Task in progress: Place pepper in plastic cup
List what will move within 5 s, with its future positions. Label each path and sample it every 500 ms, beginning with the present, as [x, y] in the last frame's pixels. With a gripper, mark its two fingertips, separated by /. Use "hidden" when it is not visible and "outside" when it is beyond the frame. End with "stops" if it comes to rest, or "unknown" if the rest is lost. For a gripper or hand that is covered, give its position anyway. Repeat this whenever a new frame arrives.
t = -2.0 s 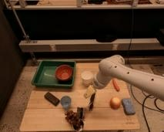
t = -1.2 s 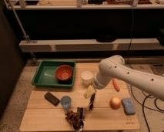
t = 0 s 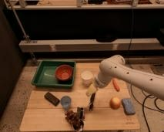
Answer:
robot's right gripper: [101, 86]/[88, 95] [109, 80]/[96, 88] [118, 74]/[105, 79] [122, 73]/[109, 78] [121, 74]/[107, 79] [122, 77]/[107, 81] [122, 79]/[107, 82] [120, 80]/[107, 82] [118, 81]/[108, 83] [116, 82]/[107, 84] [116, 82]/[107, 84]

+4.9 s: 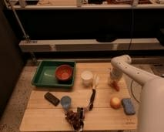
red chili pepper: [115, 84] [113, 85] [111, 82] [105, 80] [93, 80] [81, 82] [71, 83] [65, 85] [62, 90] [59, 94] [60, 95]
robot's right gripper: [116, 82]/[107, 84] [114, 82]/[109, 83] [111, 82]/[110, 82] [105, 78]/[104, 78] [91, 79]/[91, 79] [81, 81]/[81, 81] [71, 83]/[71, 83] [65, 84]/[65, 85] [60, 89]/[60, 89] [58, 93]/[58, 94] [59, 94]/[58, 96]

